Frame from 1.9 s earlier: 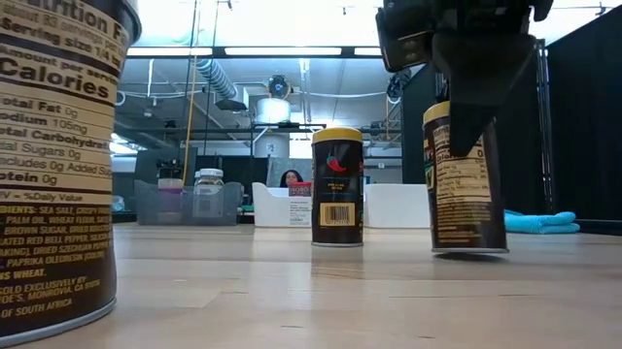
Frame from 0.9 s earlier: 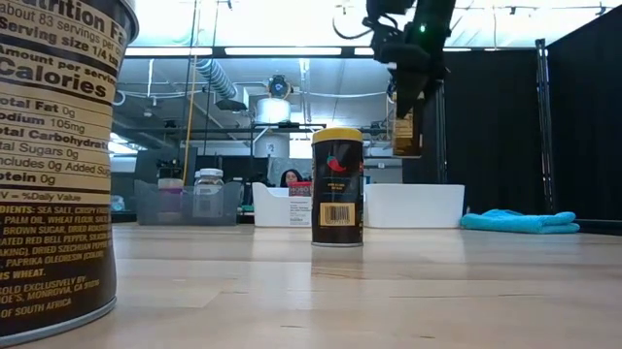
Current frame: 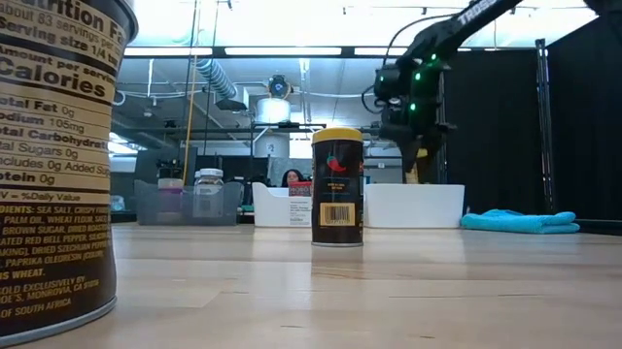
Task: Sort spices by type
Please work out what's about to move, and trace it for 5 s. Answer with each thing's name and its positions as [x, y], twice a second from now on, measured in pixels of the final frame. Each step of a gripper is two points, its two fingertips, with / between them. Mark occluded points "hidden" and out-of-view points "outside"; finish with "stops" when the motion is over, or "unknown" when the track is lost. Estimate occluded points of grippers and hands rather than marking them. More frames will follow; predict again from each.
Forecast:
brown spice can with yellow lid: [416, 175] [415, 186] [414, 197] stops
robot's right gripper: [407, 170]/[422, 168] [402, 188]/[420, 186] [400, 190]/[421, 188] [399, 184]/[420, 183] [377, 136]/[396, 143] [333, 46]/[339, 67] [325, 61]/[322, 83] [309, 100]/[316, 127] [323, 111]/[327, 131] [323, 116]/[328, 136] [328, 139]/[330, 155]

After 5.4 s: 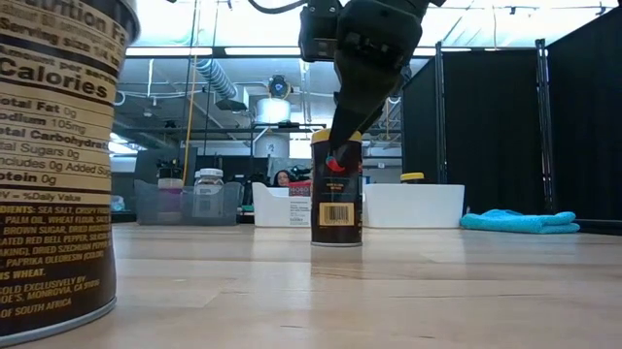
brown spice can with yellow lid: [336, 187] [339, 163] [345, 123] [367, 118] [370, 127] [377, 165] [375, 191] [374, 198] stops
robot's right gripper: [334, 148]/[334, 158] [330, 137]/[334, 146] [334, 91]/[335, 98] [360, 99]/[366, 102] [363, 110]/[373, 111] [369, 147]/[379, 148] [364, 178]/[376, 179] [361, 177]/[376, 178] [342, 117]/[355, 124] [279, 3]/[279, 32] outside

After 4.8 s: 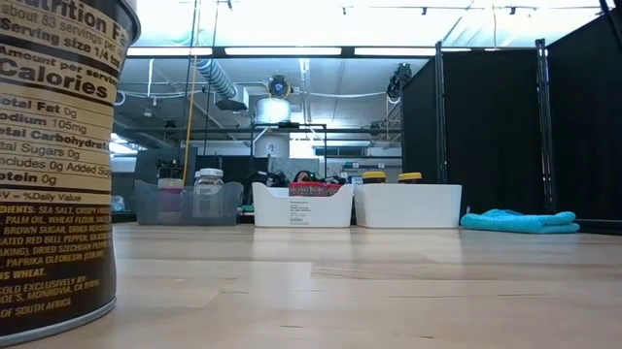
brown spice can with yellow lid: [51, 163] [50, 163] [47, 163] [50, 162] [57, 161] [61, 160] [76, 161] [153, 146] [281, 109] [360, 103] [391, 137]
robot's right gripper: outside outside outside outside outside/[62, 49] outside/[77, 61] [37, 7]/[91, 73] [146, 83]/[167, 110] [274, 57]/[276, 73] [350, 68]/[355, 76] [379, 125]/[388, 128]

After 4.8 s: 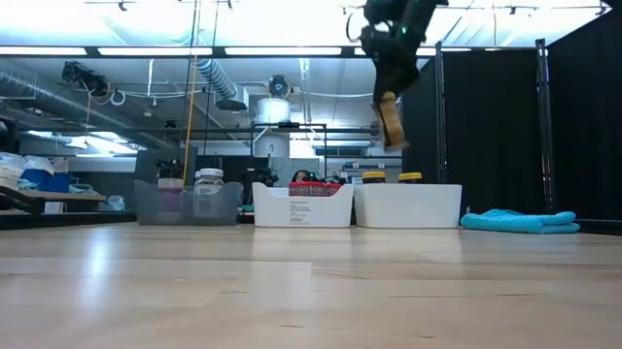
brown spice can with yellow lid: [390, 121] [393, 159] [399, 183] [403, 192] [402, 195] stops
robot's left gripper: [184, 3]/outside outside outside [208, 4]/outside [217, 6]/outside outside outside outside outside outside [153, 0]/outside
robot's right gripper: [373, 99]/[381, 104] [380, 134]/[392, 138] [383, 159]/[397, 162] [392, 168]/[407, 171] [389, 166]/[405, 170] [373, 42]/[381, 62] outside outside outside/[450, 31] outside/[477, 22] [509, 9]/[475, 47]

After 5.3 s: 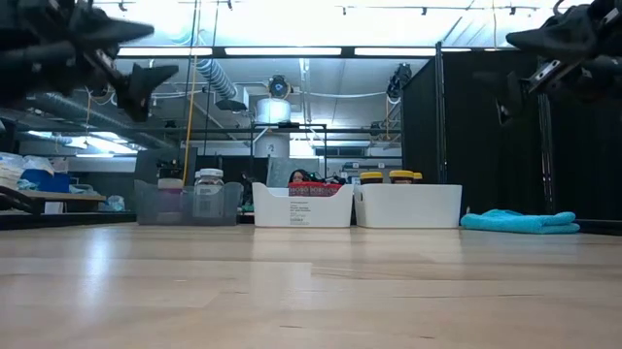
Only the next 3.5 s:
robot's left gripper: [178, 63]/[152, 25] [181, 72]/[160, 38] [184, 84]/[172, 55] stops
robot's right gripper: [503, 41]/[471, 79] [500, 75]/[471, 105] [486, 87]/[465, 111] [487, 100]/[467, 124] stops

